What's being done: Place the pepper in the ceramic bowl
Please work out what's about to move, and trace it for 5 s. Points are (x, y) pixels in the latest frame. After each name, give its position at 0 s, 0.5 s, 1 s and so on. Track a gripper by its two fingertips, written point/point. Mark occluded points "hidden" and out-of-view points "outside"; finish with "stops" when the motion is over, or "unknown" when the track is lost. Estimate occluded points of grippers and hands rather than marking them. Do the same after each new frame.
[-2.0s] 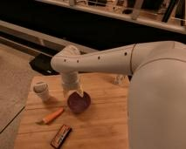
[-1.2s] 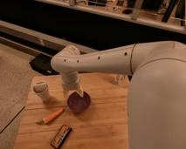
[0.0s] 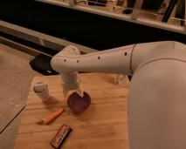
robot's right gripper: (65, 98)/(83, 96) (65, 98)/(83, 96) (65, 98)/(83, 96) (65, 98)/(83, 96) (65, 98)/(83, 96) (59, 99)/(78, 97) (48, 105)/(68, 101) (44, 113)/(62, 103) (51, 113)/(62, 98) (52, 112)/(55, 95) (51, 119)/(50, 101)

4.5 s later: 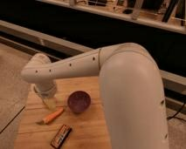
orange carrot-shaped pepper: (52, 117) (52, 117) (52, 117) (52, 117) (52, 117) (53, 116) (53, 116) (53, 114) (52, 102) (58, 92) (64, 90)
white paper cup: (42, 91) hidden hidden hidden (42, 91) (42, 91) (42, 91) (42, 91) hidden (43, 90) (45, 90)
robot's right gripper: (52, 112)/(55, 95) (51, 119)/(50, 101) (48, 127)/(45, 110) (46, 128)/(44, 112) (49, 127)/(46, 112) (50, 127)/(47, 115) (49, 122)/(48, 120) (47, 118)/(46, 117) (47, 105)/(47, 104) (53, 94)/(53, 93) (61, 92)/(61, 91)

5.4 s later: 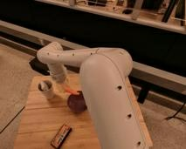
orange carrot-shaped pepper: (69, 90) (73, 93) (76, 97) (79, 99) (80, 100) (79, 100) (78, 102) stops
robot's right gripper: (65, 92)/(66, 91) (69, 93)/(70, 92) (72, 97)/(73, 96) (75, 100)/(76, 99) (74, 103)/(78, 97) (70, 109)/(81, 95) (68, 110)/(79, 95) (67, 109)/(79, 94) (68, 107)/(80, 92) (71, 108)/(82, 92) (71, 106)/(82, 90)

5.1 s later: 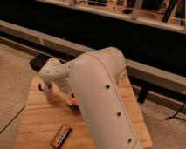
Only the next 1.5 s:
robot's right gripper: (71, 106)/(82, 90) (73, 104)/(84, 89) (76, 102)/(87, 87) (76, 100)/(87, 86)

